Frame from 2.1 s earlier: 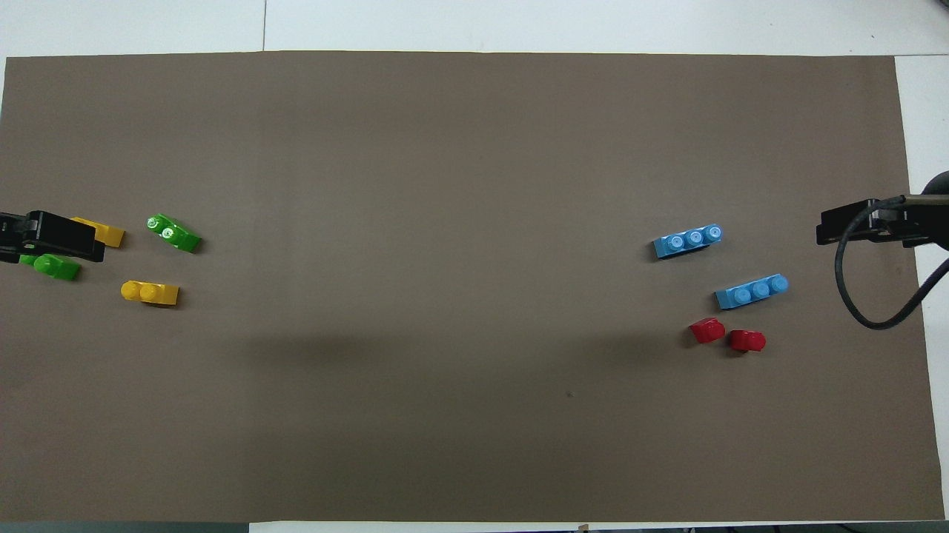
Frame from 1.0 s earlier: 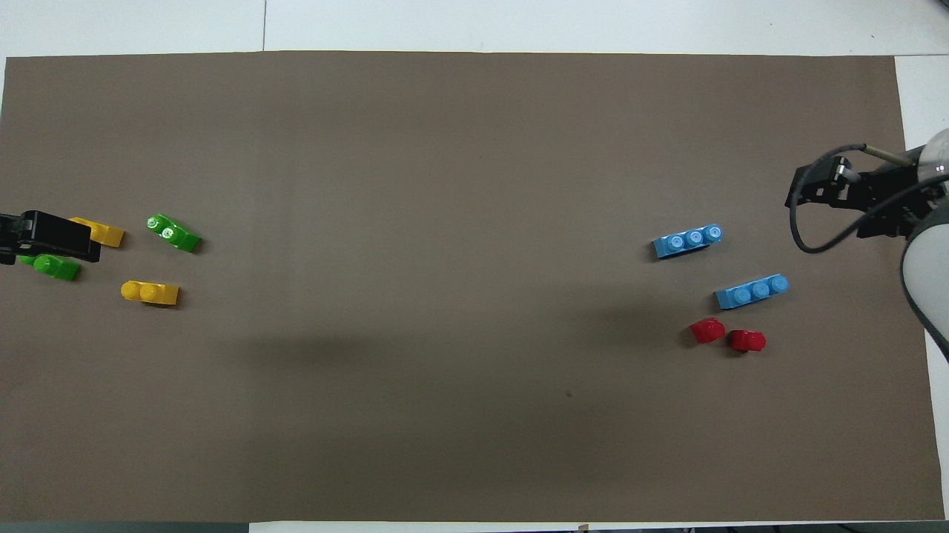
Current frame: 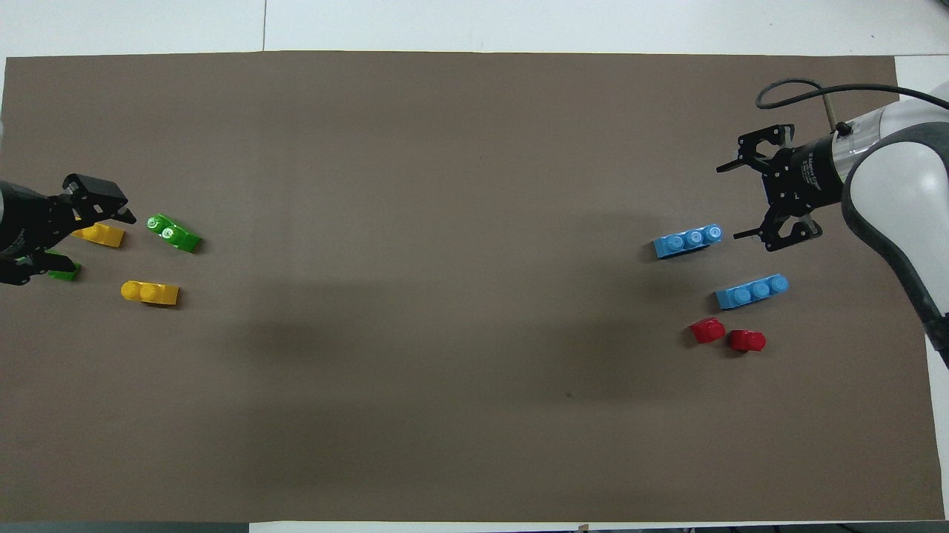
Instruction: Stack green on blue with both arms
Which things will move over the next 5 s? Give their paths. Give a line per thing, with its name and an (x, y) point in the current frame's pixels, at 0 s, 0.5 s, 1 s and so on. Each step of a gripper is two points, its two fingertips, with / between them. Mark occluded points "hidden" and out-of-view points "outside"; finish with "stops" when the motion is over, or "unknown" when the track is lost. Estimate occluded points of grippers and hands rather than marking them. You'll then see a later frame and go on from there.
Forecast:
green brick: (173, 232) (173, 232) (173, 232) (173, 232) (173, 232) (173, 232) (173, 232) (173, 232) (173, 232) (173, 232) (193, 227)
long blue brick: (688, 241) (688, 241) (688, 241) (688, 241) (688, 241) (688, 241) (690, 244) (683, 231) (618, 224) (533, 238) (482, 262)
robot's left gripper: (125, 215)/(69, 260) (144, 196)/(107, 247) (144, 189)/(110, 236) (149, 190)/(118, 235) (160, 193)/(130, 236) (169, 199)/(138, 242) (173, 206)/(142, 248) (178, 214)/(152, 248) (175, 212)/(149, 245) (172, 221)/(161, 236) (178, 203)/(168, 220)
robot's right gripper: (737, 232)/(721, 172) (731, 247)/(708, 193) (741, 246)/(719, 195) (733, 251)/(712, 201) (726, 261)/(707, 212) (720, 267)/(702, 219) (708, 253)/(700, 231) (711, 236)/(704, 217) (643, 227)/(637, 206) (554, 245)/(550, 223) (483, 280)/(482, 259)

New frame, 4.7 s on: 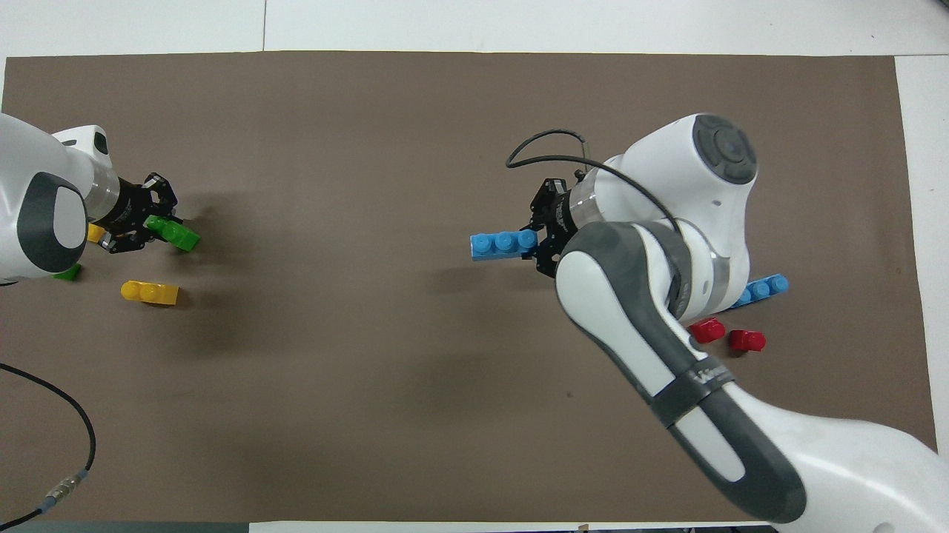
green brick: (172, 232) (207, 223) (255, 222) (339, 248) (400, 280) (426, 300) (432, 303) stops
long blue brick: (504, 244) (468, 274) (445, 296) (451, 298) stops
robot's left gripper: (173, 218)/(162, 233) (189, 199)/(180, 218) (246, 211)/(242, 233) (334, 236)/(334, 257) (394, 271)/(395, 292) (421, 292)/(422, 312) (423, 292)/(425, 311) (426, 293)/(428, 313) (429, 293)/(430, 312) (412, 264)/(415, 317) (375, 242)/(380, 296)
robot's right gripper: (524, 255)/(522, 234) (469, 291)/(469, 271) (466, 304)/(466, 284) (472, 307)/(472, 287) (469, 313)/(470, 294) (469, 315)/(470, 296) (469, 315)/(470, 296) (469, 315)/(470, 296) (470, 314)/(470, 295) (476, 327)/(477, 286) (503, 319)/(505, 270)

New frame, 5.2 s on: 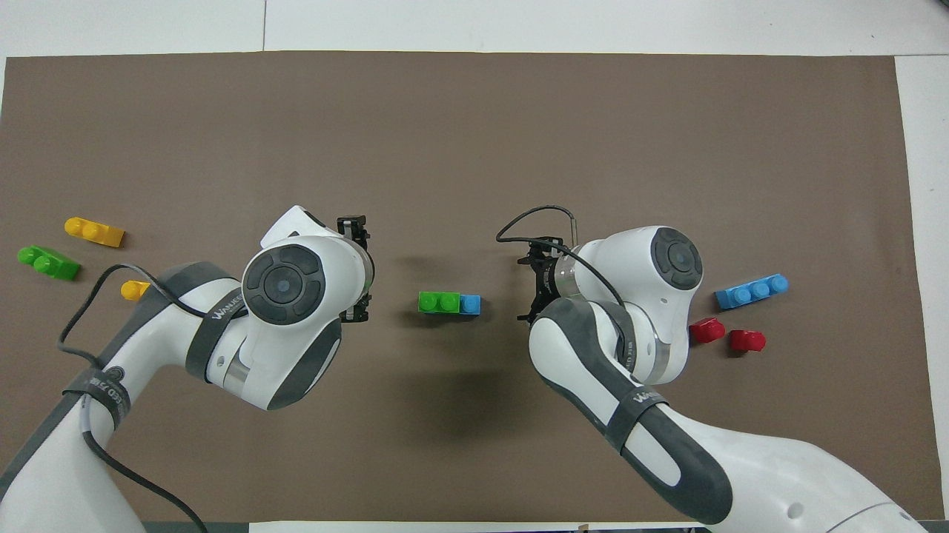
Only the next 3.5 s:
robot's left gripper: (360, 236)/(362, 292) (292, 209)/(277, 265) (232, 199)/(191, 245) (175, 216)/(109, 238) (143, 229)/(68, 243) (131, 232)/(52, 242) stops
robot's right gripper: (522, 315)/(522, 264) (600, 302)/(582, 249) (707, 291)/(664, 254) (802, 265)/(743, 253) (866, 245)/(797, 243) (899, 229)/(827, 227) (898, 229)/(824, 228) (917, 229)/(839, 228)

